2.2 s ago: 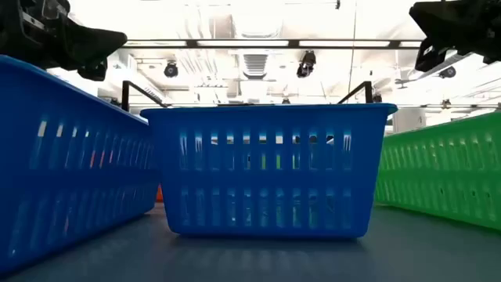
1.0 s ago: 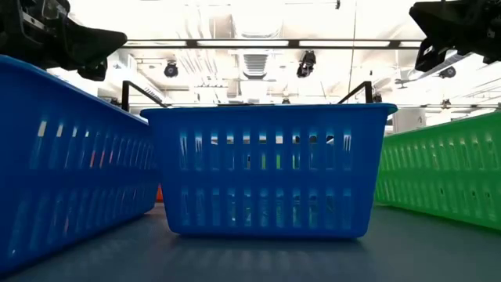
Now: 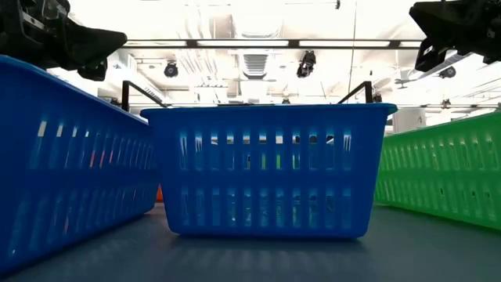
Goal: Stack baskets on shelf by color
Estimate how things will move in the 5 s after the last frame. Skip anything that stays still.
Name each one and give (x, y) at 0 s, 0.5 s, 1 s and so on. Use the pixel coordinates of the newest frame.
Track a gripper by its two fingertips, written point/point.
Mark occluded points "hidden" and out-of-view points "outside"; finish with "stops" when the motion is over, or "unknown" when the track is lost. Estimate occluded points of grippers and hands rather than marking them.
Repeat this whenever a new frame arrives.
robot's left gripper: (129, 50)/(129, 50) (129, 50)/(129, 50) (129, 50)/(129, 50) (128, 36)/(128, 36) outside outside outside (242, 23)/(242, 23) (245, 33)/(245, 33) (254, 66)/(249, 68) (265, 118)/(248, 127)
robot's right gripper: (406, 25)/(405, 27) (406, 25)/(405, 27) (406, 25)/(405, 27) (406, 25)/(405, 27) (406, 24)/(404, 26) outside/(408, 1) outside outside outside stops

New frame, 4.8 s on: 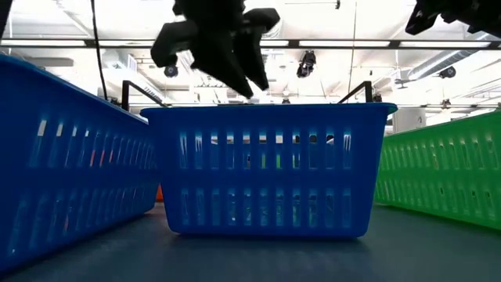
light green plastic basket: (274, 171) (274, 171) (274, 171) (281, 157) (261, 113) (208, 100) (186, 129) hidden hidden hidden hidden
robot's left gripper: (264, 90)/(251, 96) (267, 149)/(250, 157) (274, 154)/(260, 162) (269, 154)/(268, 155) (267, 76)/(267, 76) (216, 86)/(216, 86) (194, 113)/(194, 113) (186, 132)/(186, 132) (188, 131)/(187, 132) (198, 113)/(196, 114) (214, 99)/(214, 99)
robot's right gripper: outside outside outside outside outside outside outside outside stops

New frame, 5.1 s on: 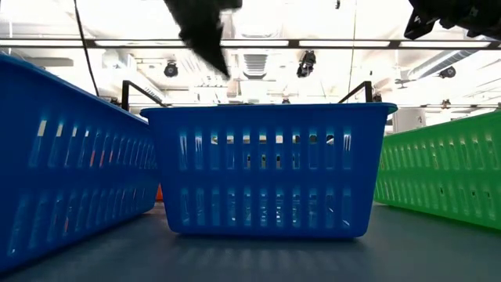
orange plastic basket: (147, 172) (147, 172) (147, 172) (147, 172) (147, 172) (147, 172) (147, 172) (147, 172) (150, 154) (155, 116) (189, 97)
robot's left gripper: (232, 75)/(232, 74) outside outside outside outside outside outside outside outside stops
robot's right gripper: outside outside outside outside (228, 37)/(227, 37) (226, 101)/(219, 96) (212, 104)/(196, 92) (197, 164)/(180, 149) (180, 156)/(172, 150) (184, 125)/(184, 124) (214, 44)/(214, 44)

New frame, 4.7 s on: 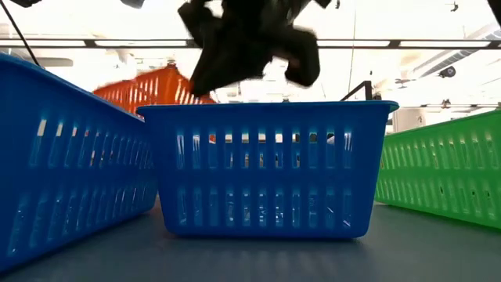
orange plastic basket: (157, 103) (205, 94) (254, 85) (259, 105) (254, 132) (251, 143) stops
robot's right gripper: (189, 90)/(189, 90) (224, 16)/(224, 16) (258, 53)/(258, 53) (252, 110)/(252, 110) (241, 122)/(242, 122) (241, 122)/(241, 122) (240, 123)/(241, 121) (250, 99)/(250, 97) (297, 71)/(297, 71) (307, 43)/(307, 43) outside

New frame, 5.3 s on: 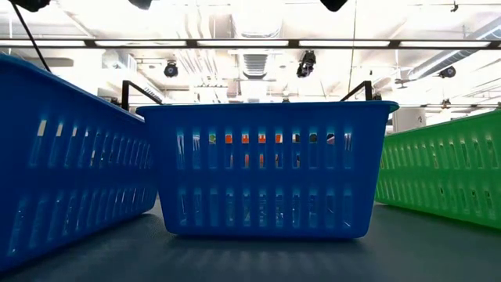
blue plastic basket: (268, 167) (268, 167) (268, 167) (271, 107) (287, 25) (288, 47) (298, 100) (316, 128) (319, 141) stops
blue plastic basket: (70, 164) (70, 164) (70, 164) (56, 164) stops
robot's right gripper: outside (267, 40)/(252, 84) (244, 148)/(239, 153) (280, 51)/(280, 51) outside (291, 30)/(291, 30) (297, 83)/(297, 83) (314, 114)/(314, 114) (317, 131)/(317, 131) (316, 132)/(315, 131) (311, 103)/(309, 103)

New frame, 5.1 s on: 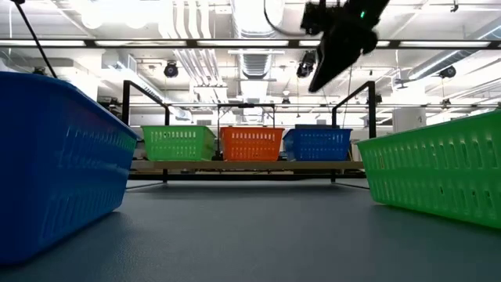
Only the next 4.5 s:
robot's left gripper: outside outside (265, 18)/(266, 15) (262, 51)/(263, 49) (261, 103)/(263, 102) (263, 128)/(266, 130) (262, 130)/(263, 131) (254, 133)/(254, 134) (244, 137)/(244, 138) (242, 136)/(242, 137)
robot's right gripper: (310, 91)/(308, 92) (336, 41)/(334, 41) outside outside (351, 0)/(351, 0) (352, 4)/(352, 4) (351, 4)/(351, 4) stops

